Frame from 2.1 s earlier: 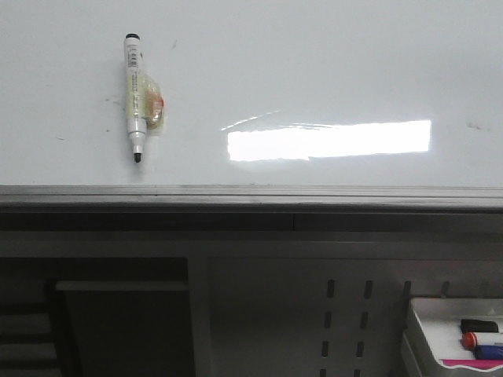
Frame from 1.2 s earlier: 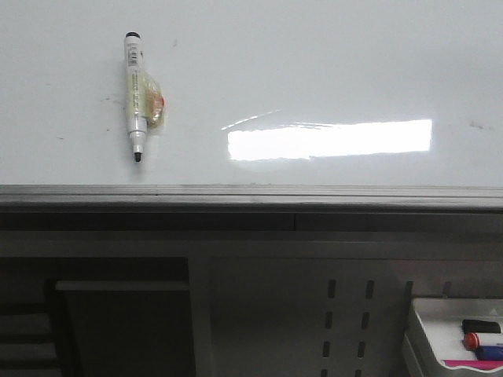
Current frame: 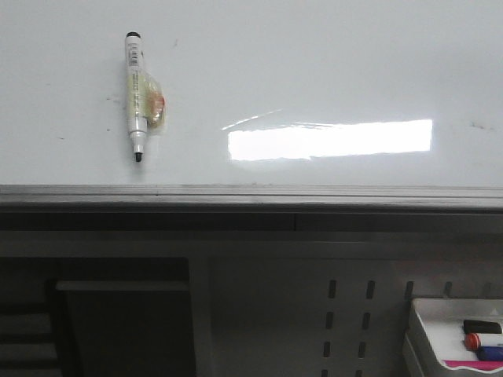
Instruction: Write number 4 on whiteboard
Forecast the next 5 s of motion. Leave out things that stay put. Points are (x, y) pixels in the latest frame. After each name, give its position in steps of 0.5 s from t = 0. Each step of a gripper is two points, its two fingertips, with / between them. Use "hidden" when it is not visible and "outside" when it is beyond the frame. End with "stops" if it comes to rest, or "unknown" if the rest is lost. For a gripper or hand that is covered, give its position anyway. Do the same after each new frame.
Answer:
white marker with taped red magnet: (138, 97) (138, 97) (138, 97) (138, 97) (138, 97) (138, 97) (143, 90) (166, 50) (175, 5) (166, 12) (157, 18)
left gripper: outside outside outside outside (108, 72)/(60, 92) (129, 100)/(83, 116) (158, 133)/(119, 143) (155, 105)/(138, 96) (126, 43)/(136, 8) (114, 63)/(123, 28) (101, 82)/(111, 48)

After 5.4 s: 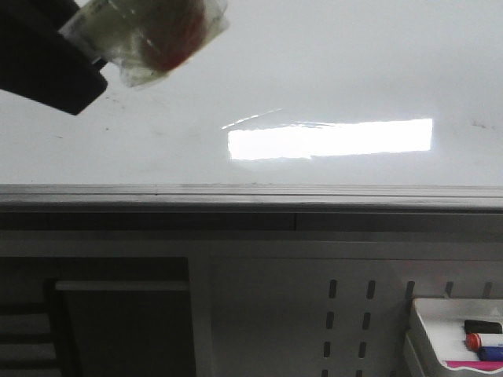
white marker with taped red magnet: (149, 24) (140, 64) (151, 85) (230, 128) (286, 112) (275, 55) (277, 61) (223, 111) (269, 100) (357, 93) (359, 36)
left gripper: (91, 97)/(101, 64) (69, 135)/(69, 67) (79, 134)/(102, 69) (94, 123)/(110, 47) outside outside outside outside outside outside outside
right gripper: outside (123, 44)/(153, 46) (129, 72)/(159, 72) (217, 124)/(239, 121) (280, 109)/(296, 108) (268, 48)/(282, 49) (268, 54)/(282, 58) (211, 106)/(226, 109) (258, 93)/(273, 98) (351, 82)/(365, 88) outside

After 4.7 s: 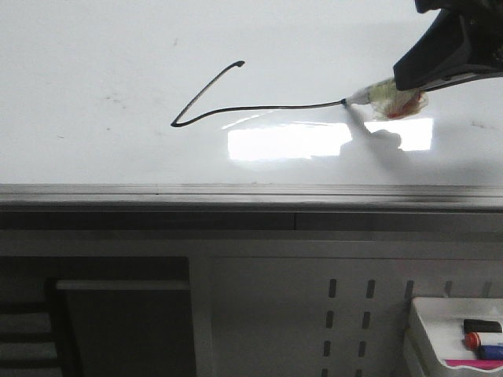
white marker with taped red magnet: (402, 91) (330, 0) (307, 36) (305, 41) (301, 50) (282, 138) (277, 143) (247, 48) hidden hidden hidden
left gripper: outside outside outside outside outside outside outside outside outside (36, 15)/(60, 8) (39, 27)/(74, 17)
right gripper: (398, 79)/(413, 86) outside (300, 24)/(315, 31) (296, 30)/(311, 37) (292, 39)/(307, 46) (272, 128)/(288, 134) (266, 131)/(284, 138) outside outside outside outside

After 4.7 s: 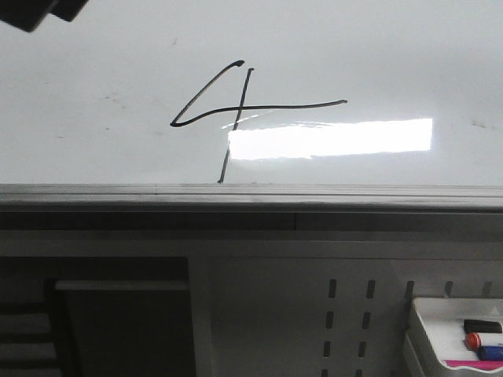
white marker with taped red magnet: hidden hidden hidden (110, 24) (110, 100) (107, 72) (129, 62) (184, 79) (132, 49) (122, 59) (123, 71)
left gripper: (35, 25)/(74, 14) (42, 28)/(74, 18) (50, 39)/(75, 29) (55, 103)/(71, 69) (63, 212)/(38, 111) (78, 191)/(48, 98) (115, 170)/(84, 95) (183, 145)/(155, 106) (143, 99)/(121, 96) (139, 103)/(116, 108) (142, 112)/(118, 118)
right gripper: outside outside outside outside (79, 115)/(121, 107) (75, 127)/(119, 114) (72, 135)/(118, 118) outside outside outside outside

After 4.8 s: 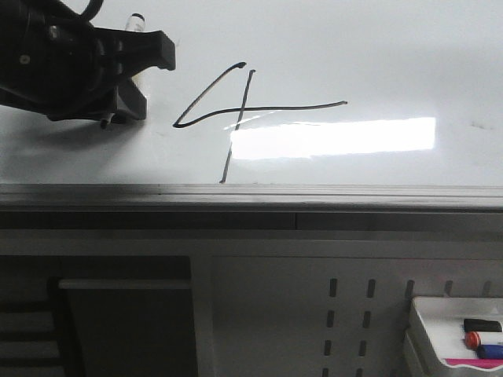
white marker with taped red magnet: (123, 71) (123, 71) (123, 78) (125, 113) stops
left gripper: (142, 112)/(118, 118) (142, 112)/(118, 118) (144, 112)/(117, 118) (153, 111)/(112, 118) (161, 109)/(110, 118) (157, 79)/(84, 97) outside outside outside outside outside

